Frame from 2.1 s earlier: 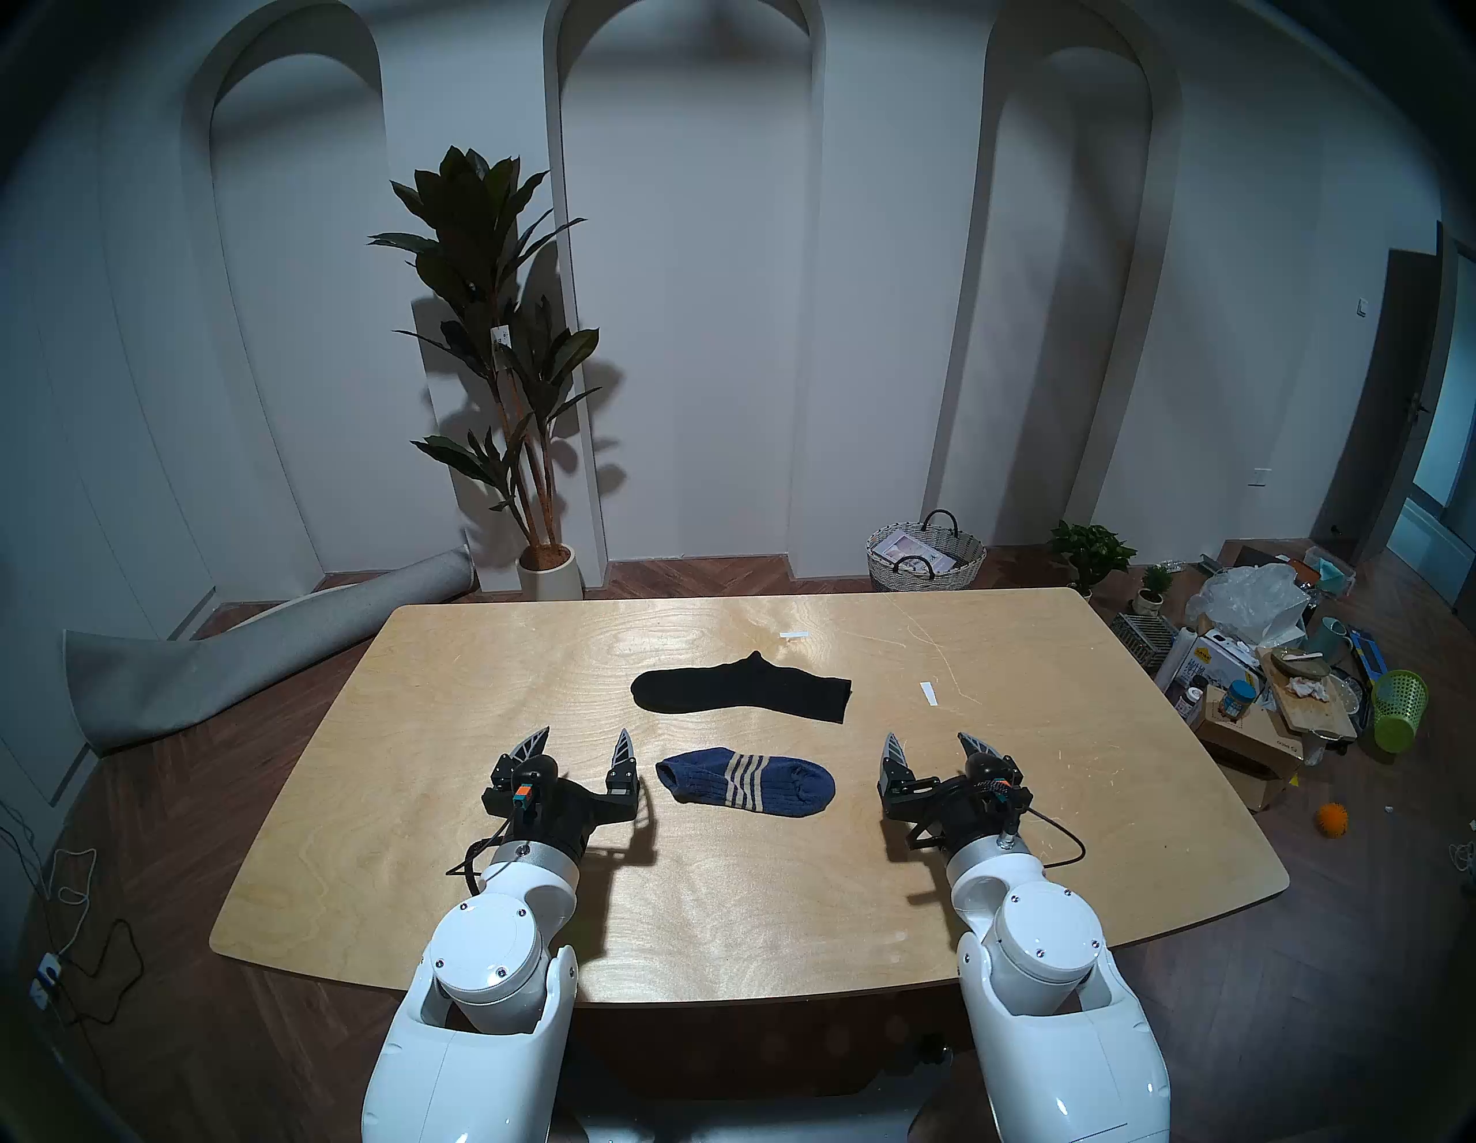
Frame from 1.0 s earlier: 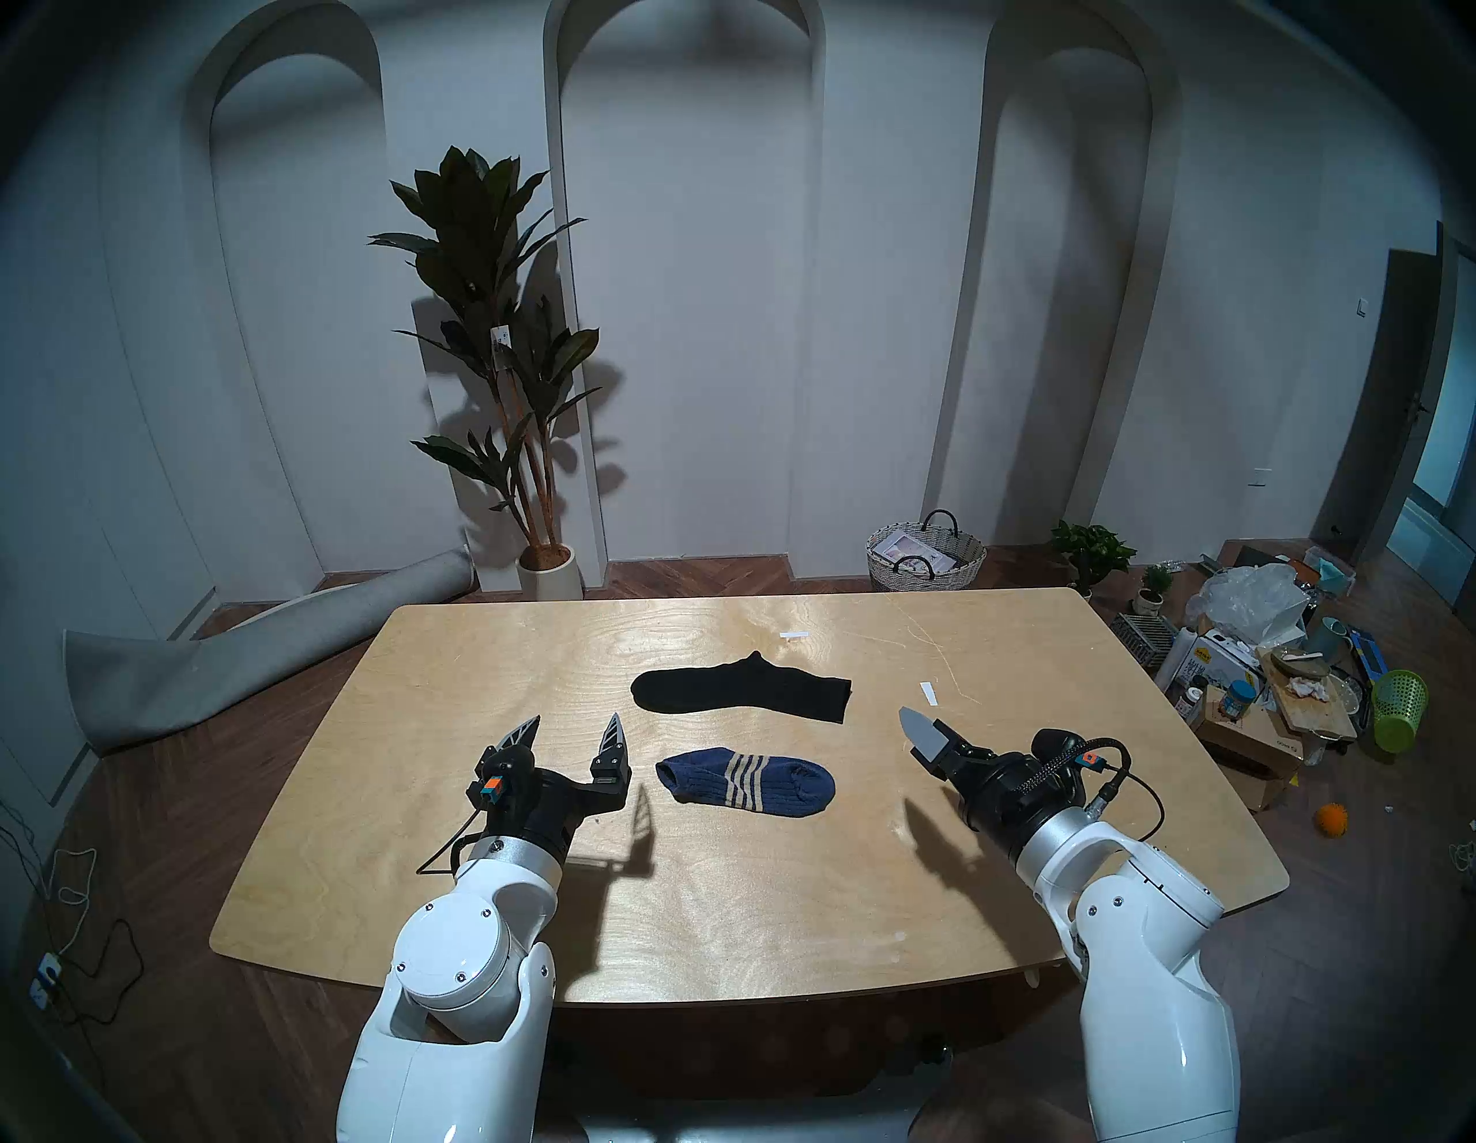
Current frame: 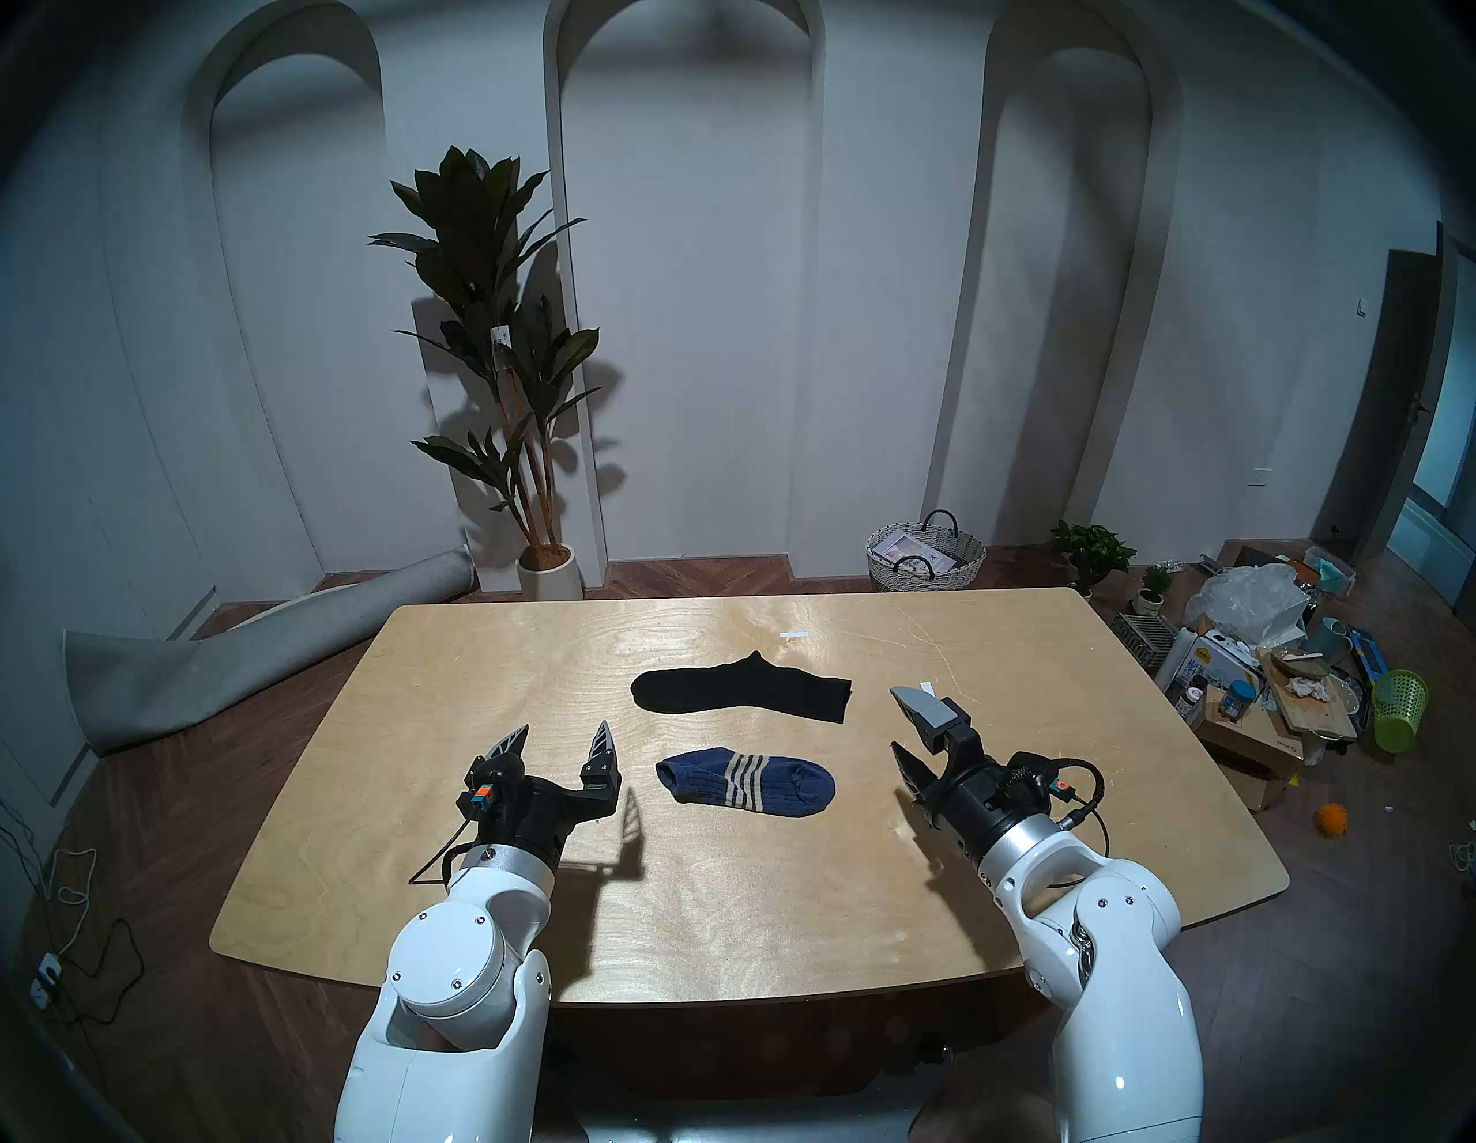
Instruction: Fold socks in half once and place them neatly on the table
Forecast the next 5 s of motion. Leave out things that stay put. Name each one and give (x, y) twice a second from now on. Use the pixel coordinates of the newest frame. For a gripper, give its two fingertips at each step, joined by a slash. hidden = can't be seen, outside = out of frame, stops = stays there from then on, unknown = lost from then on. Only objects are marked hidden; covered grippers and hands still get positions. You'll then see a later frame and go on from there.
robot's right gripper: (891, 743)/(890, 691) (880, 738)/(884, 679) (853, 751)/(861, 688) (845, 741)/(857, 678) (846, 734)/(858, 673) (842, 728)/(852, 668) (840, 718)/(846, 659) (838, 712)/(842, 654) (835, 715)/(836, 683) (840, 700)/(840, 698) (841, 682)/(841, 680)

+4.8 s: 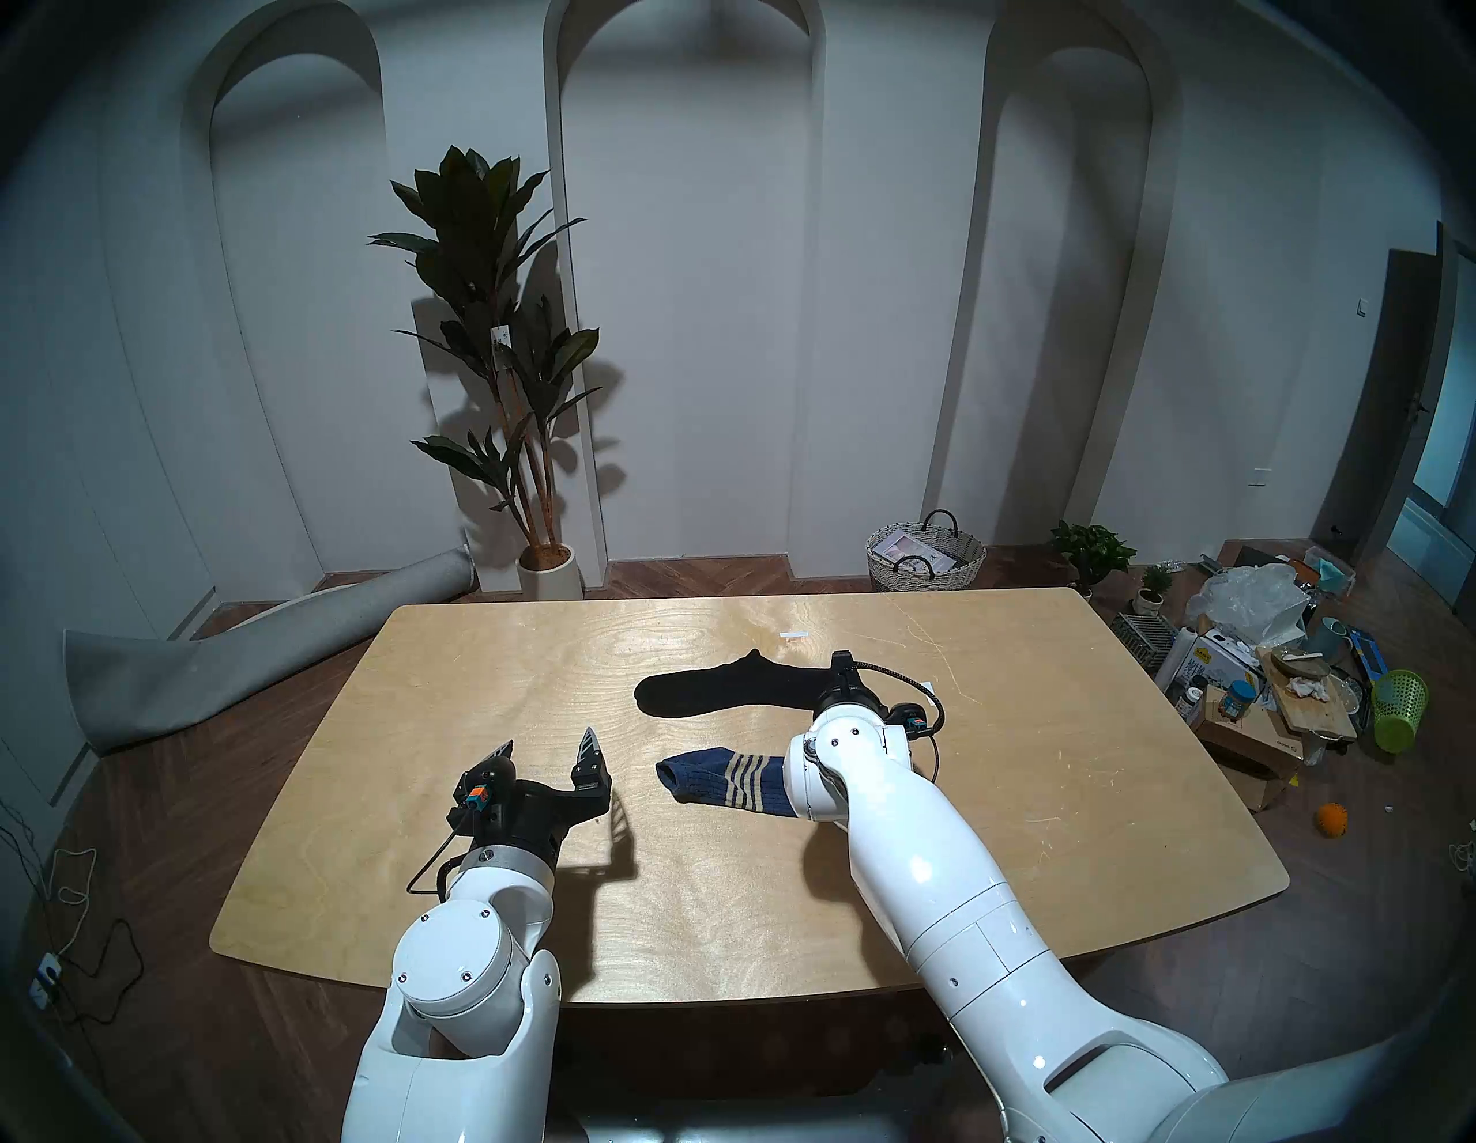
black sock: (743, 684) (729, 682) (711, 681) (695, 680) (685, 680) stops
robot's left gripper: (516, 744)/(587, 733) (501, 744)/(572, 729) (474, 747)/(545, 728) (458, 754)/(529, 732) (425, 761)/(497, 735) (408, 769)/(480, 740) (403, 771)/(475, 741) (407, 763)/(480, 735) (431, 752)/(505, 729) (468, 745)/(543, 728) (526, 733)/(602, 725)
robot's right gripper: (845, 692)/(845, 690) (819, 666)/(819, 664) (776, 625)/(775, 623) (737, 625)/(736, 624) (677, 643)/(675, 642) (654, 657)/(652, 656) (645, 683)/(642, 682) (624, 669)/(575, 636) (700, 595)/(670, 545) (828, 596)/(813, 542) (946, 629)/(931, 576)

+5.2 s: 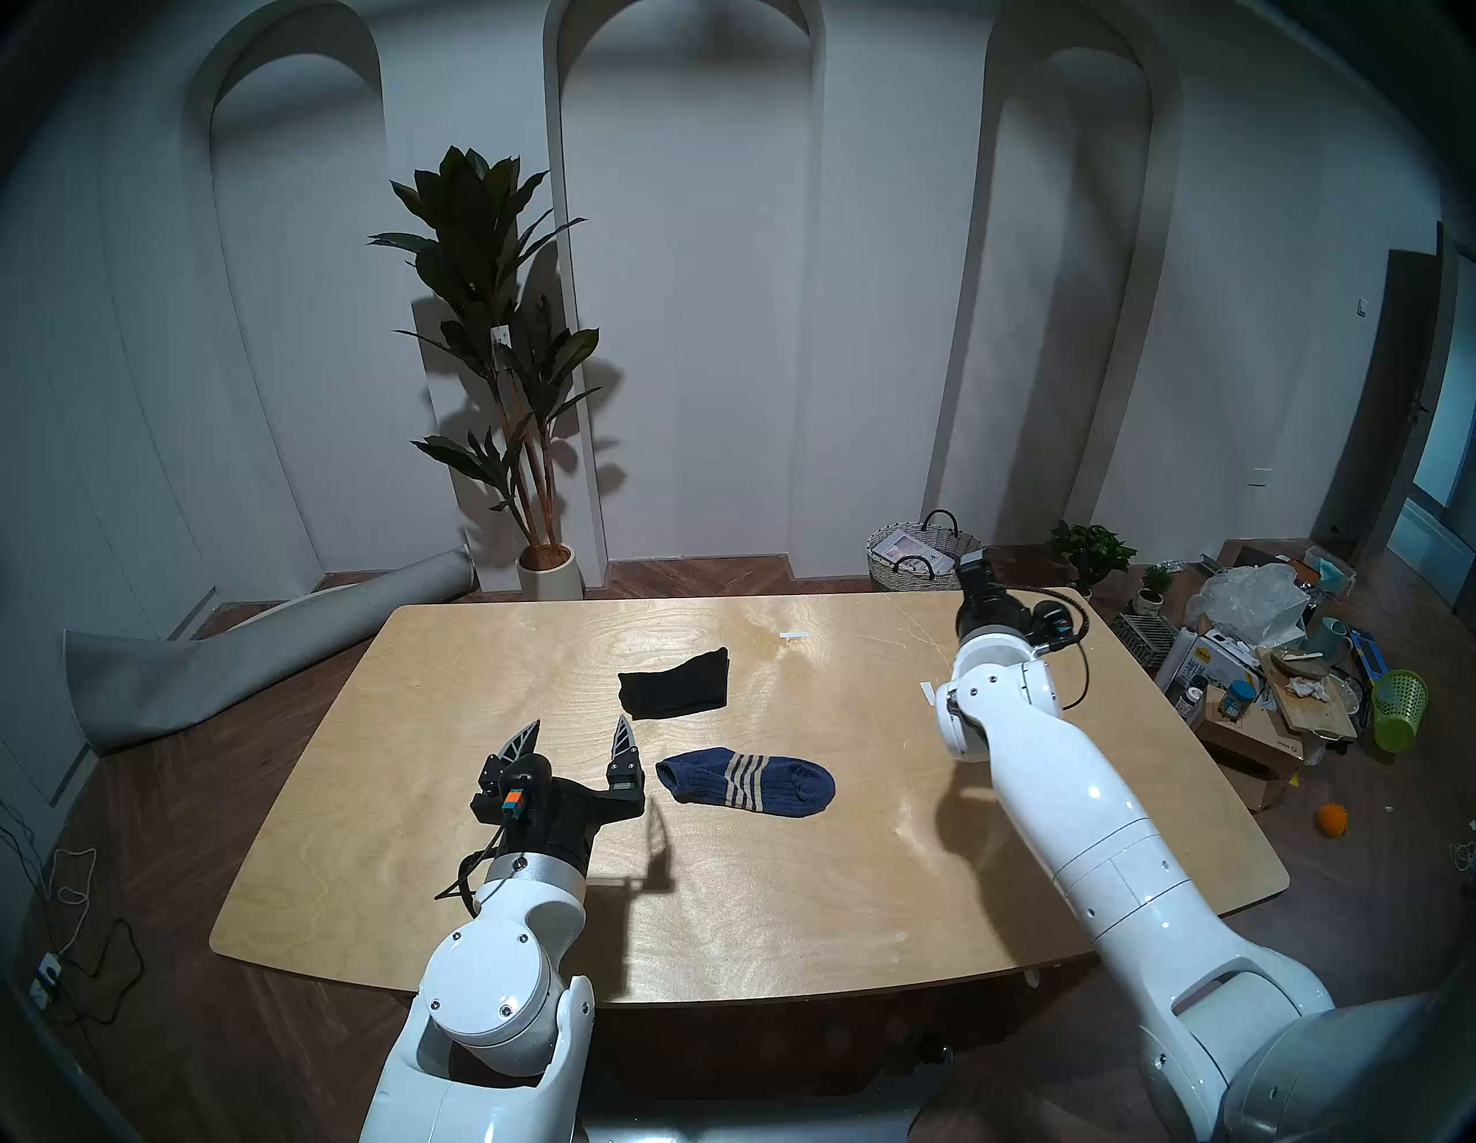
robot's left gripper: (541, 725)/(618, 721) (567, 701)/(645, 703) (561, 700)/(638, 705) (566, 731)/(642, 742) (572, 744)/(648, 738) (595, 770)/(653, 739) (647, 800)/(681, 750) (664, 788)/(694, 728) (656, 819)/(685, 754) (677, 815)/(703, 750) (682, 796)/(707, 733)
robot's right gripper: (990, 611)/(972, 558) (1054, 535)/(1019, 491) (1045, 552)/(990, 533) (1050, 575)/(990, 584) (1053, 617)/(997, 639) (1080, 609)/(1025, 631) (1100, 593)/(1046, 611) (1103, 580)/(1051, 597) (1107, 581)/(1055, 598) (1123, 585)/(1069, 602) (1134, 587)/(1080, 603)

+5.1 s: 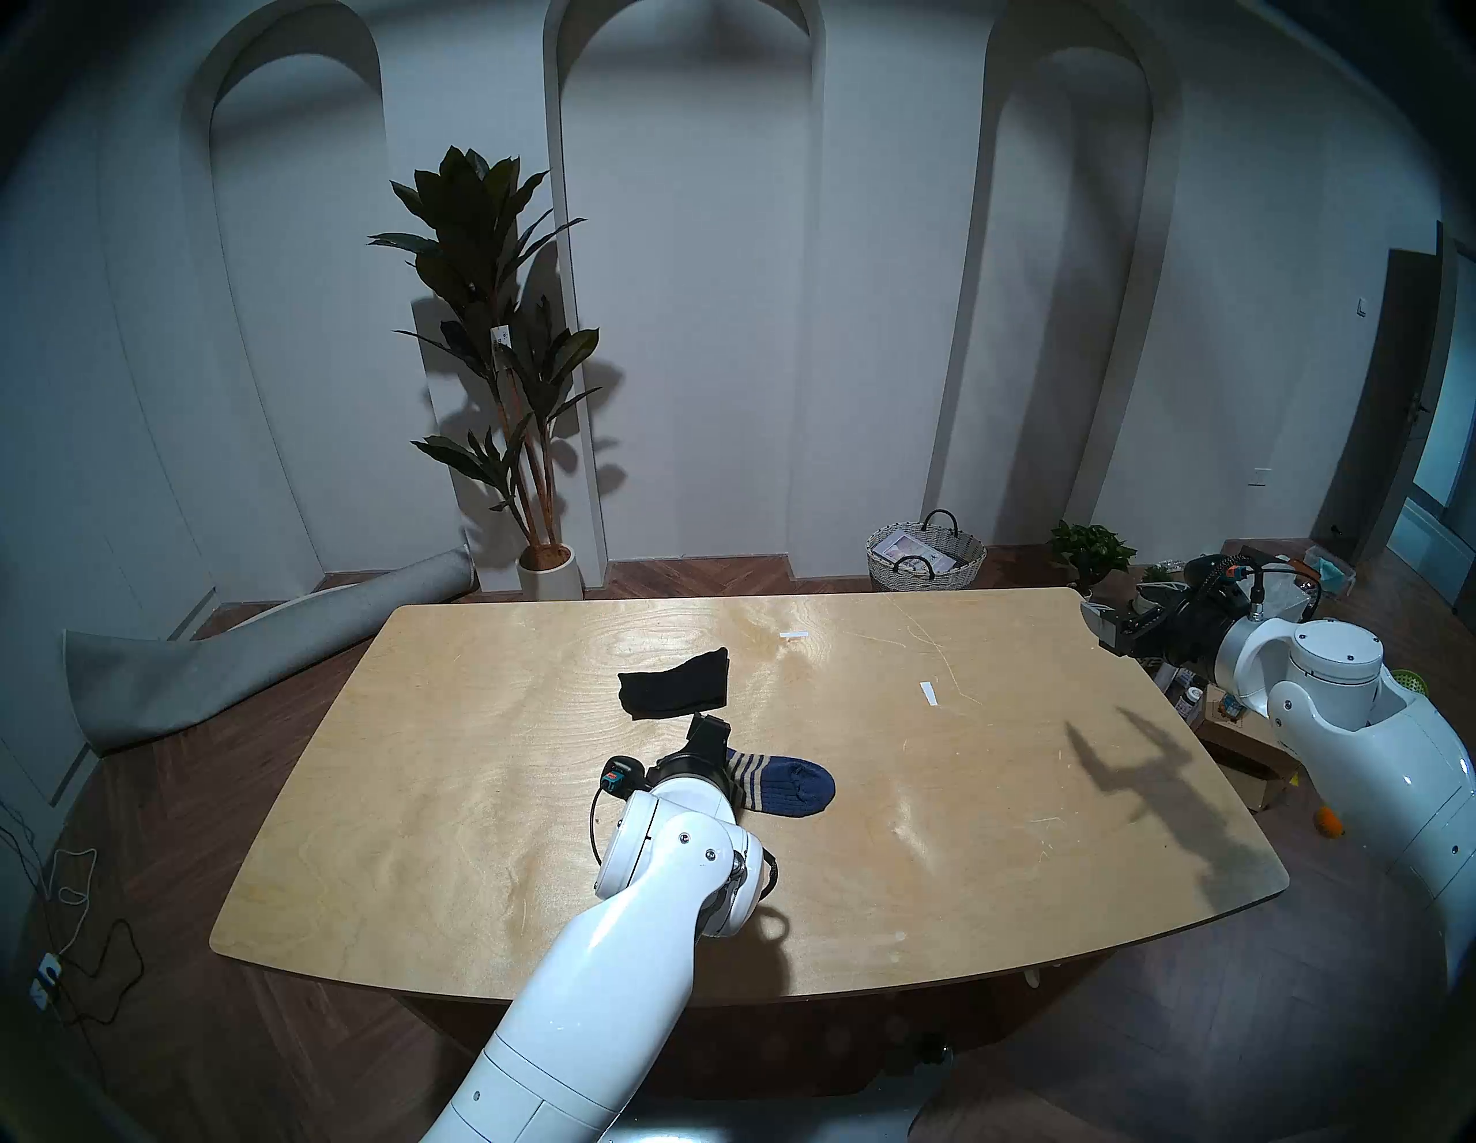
blue striped sock: (747, 781) (737, 779) (726, 777) (688, 772) (683, 770) (685, 767) (698, 770) (706, 760) (716, 768) (730, 789) (743, 810)
robot's left gripper: (681, 794)/(706, 732) (682, 795)/(700, 754) (669, 763)/(670, 761) (636, 746)/(637, 744) (642, 742)/(644, 741) (664, 738)/(666, 737) (680, 747)/(683, 746) (693, 723)/(695, 723) (707, 725)/(709, 725) (728, 760)/(730, 760) (744, 779)/(746, 780)
robot's right gripper: (1135, 587)/(1081, 603) (1138, 584)/(1084, 599) (1141, 587)/(1086, 601) (1135, 600)/(1080, 613) (1134, 606)/(1078, 616) (1141, 616)/(1086, 624) stops

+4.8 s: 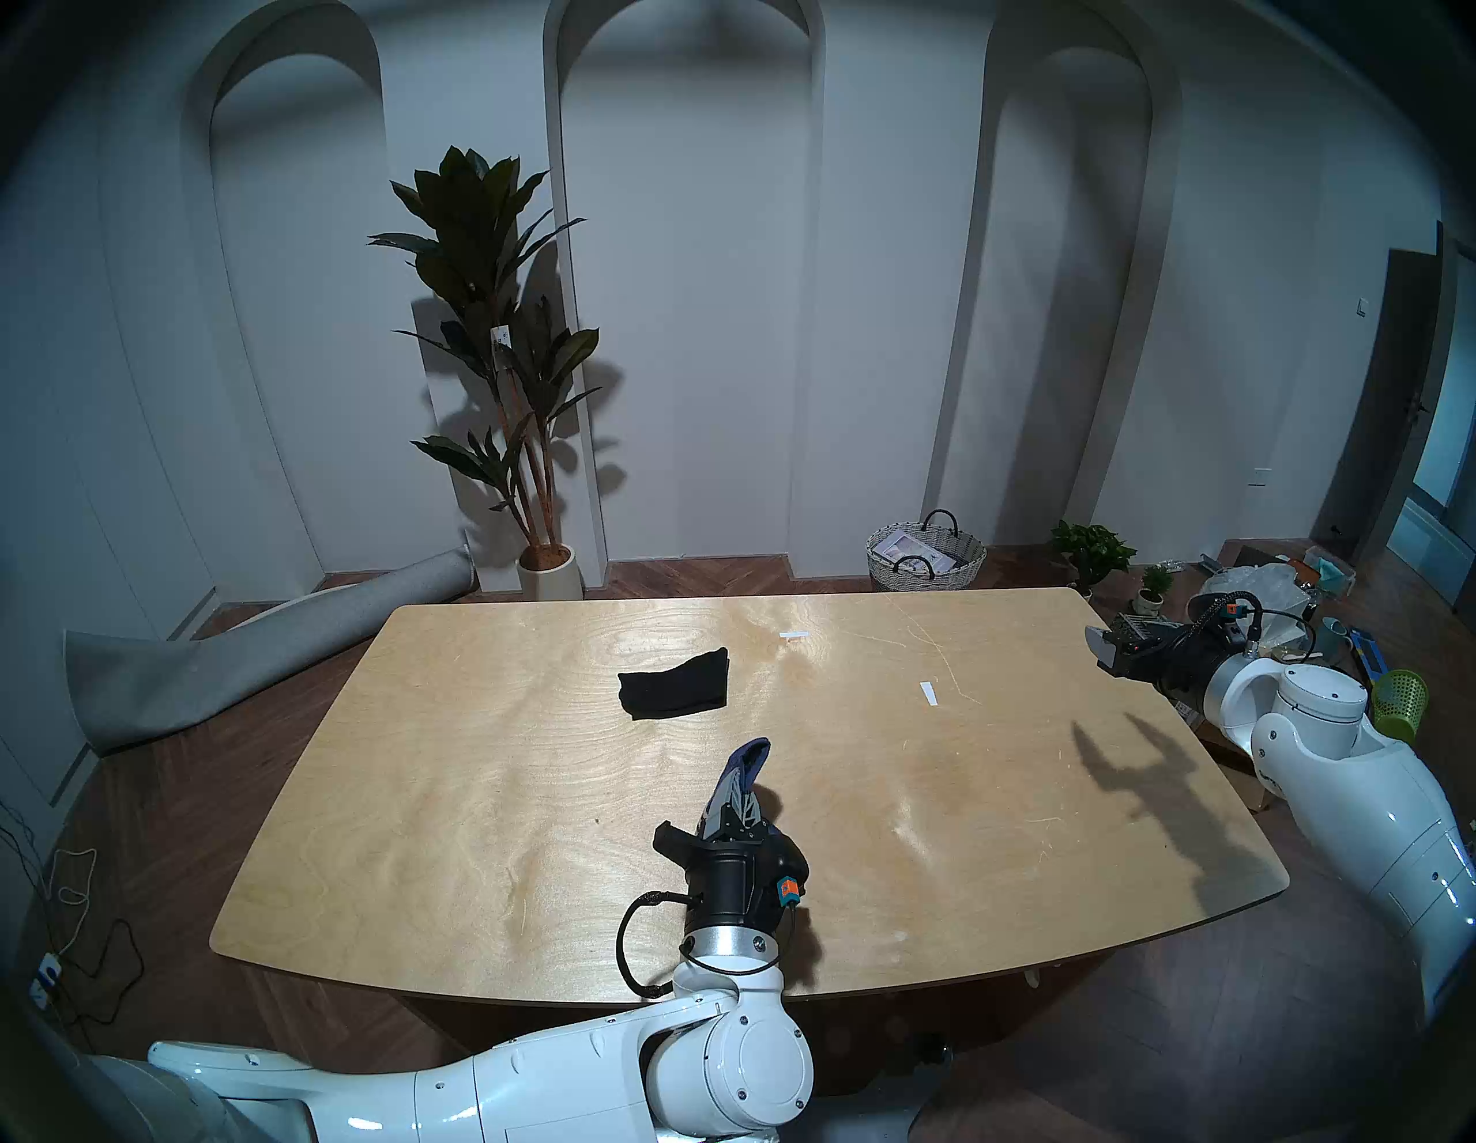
blue striped sock: (738, 804) (750, 818) (763, 826) (770, 832) (774, 841) (778, 851) stops
robot's left gripper: (736, 773)/(738, 773) (756, 786)/(758, 788) (752, 786)/(774, 805) (733, 763)/(794, 812) (721, 795)/(794, 833) (714, 806)/(792, 839) (599, 669)/(681, 676) (489, 636)/(567, 641) (445, 622)/(522, 634) (394, 584)/(465, 594) (409, 586)/(472, 587)
robot's right gripper: (1140, 623)/(1086, 627) (1144, 622)/(1090, 625) (1147, 622)/(1093, 624) (1144, 621)/(1091, 624) (1141, 618)/(1088, 622) (1143, 619)/(1090, 622) (1084, 611)/(1035, 614) (1029, 587)/(983, 586) (1012, 596)/(961, 595) (1000, 600)/(945, 600) (996, 603)/(939, 603)

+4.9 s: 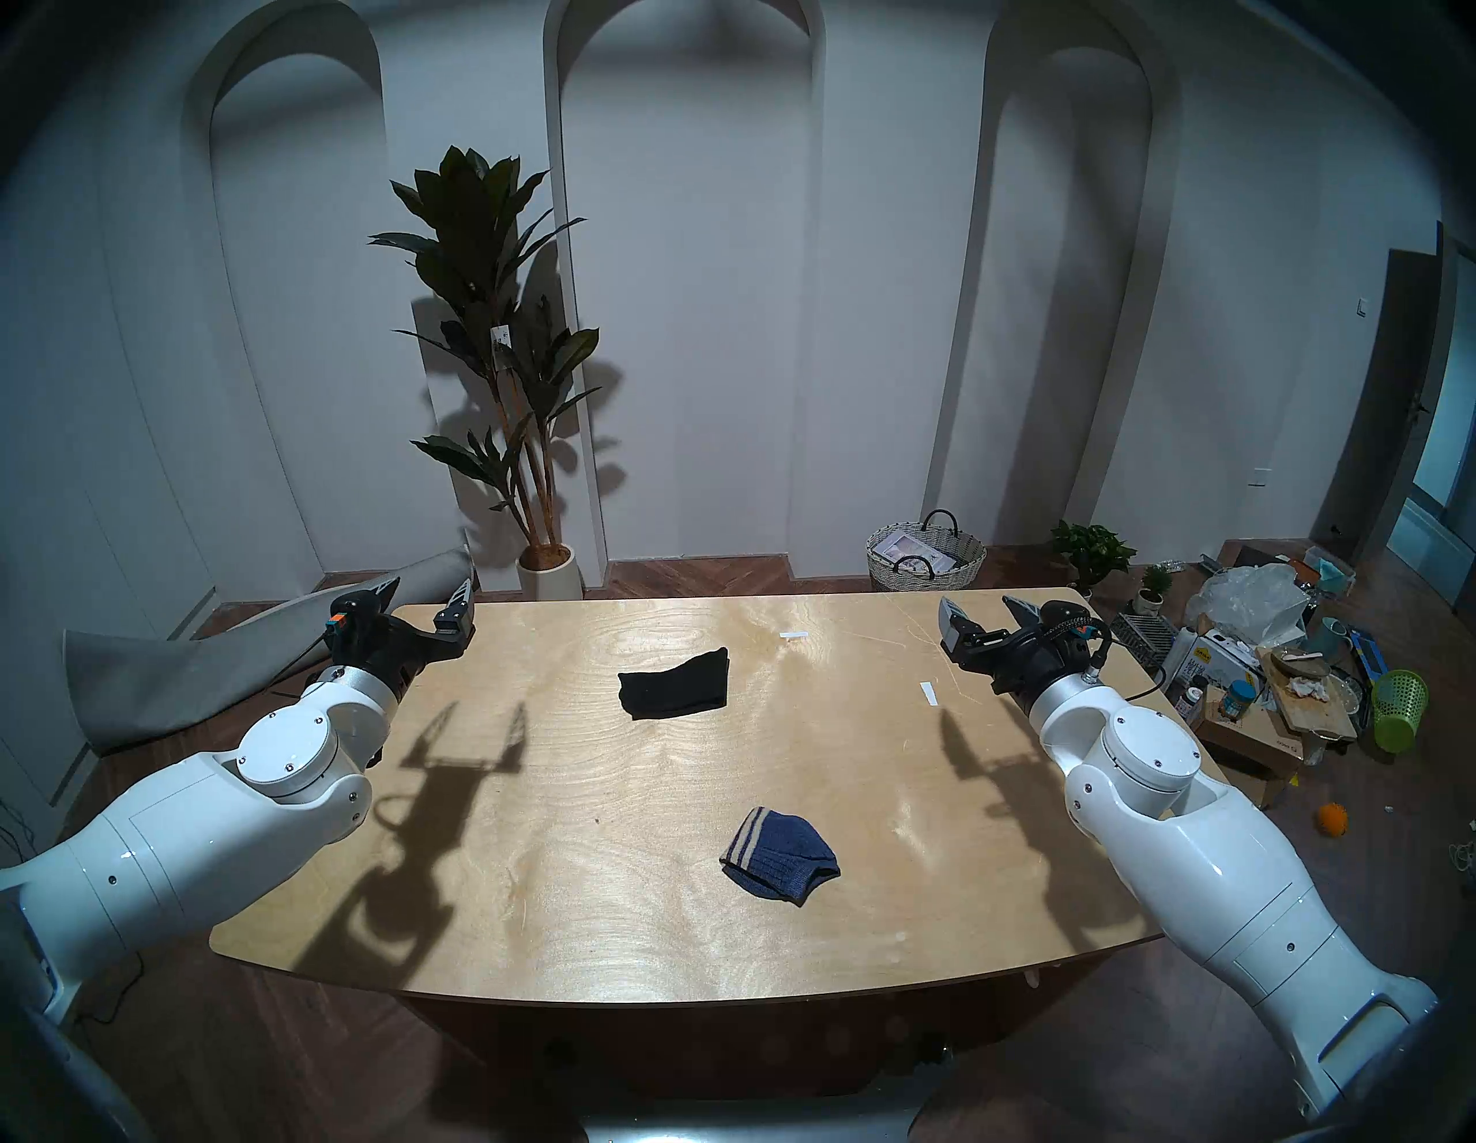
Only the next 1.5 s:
robot's left gripper: (401, 581)/(466, 583) (430, 589)/(487, 590) (439, 577)/(496, 578) (441, 594)/(500, 594)

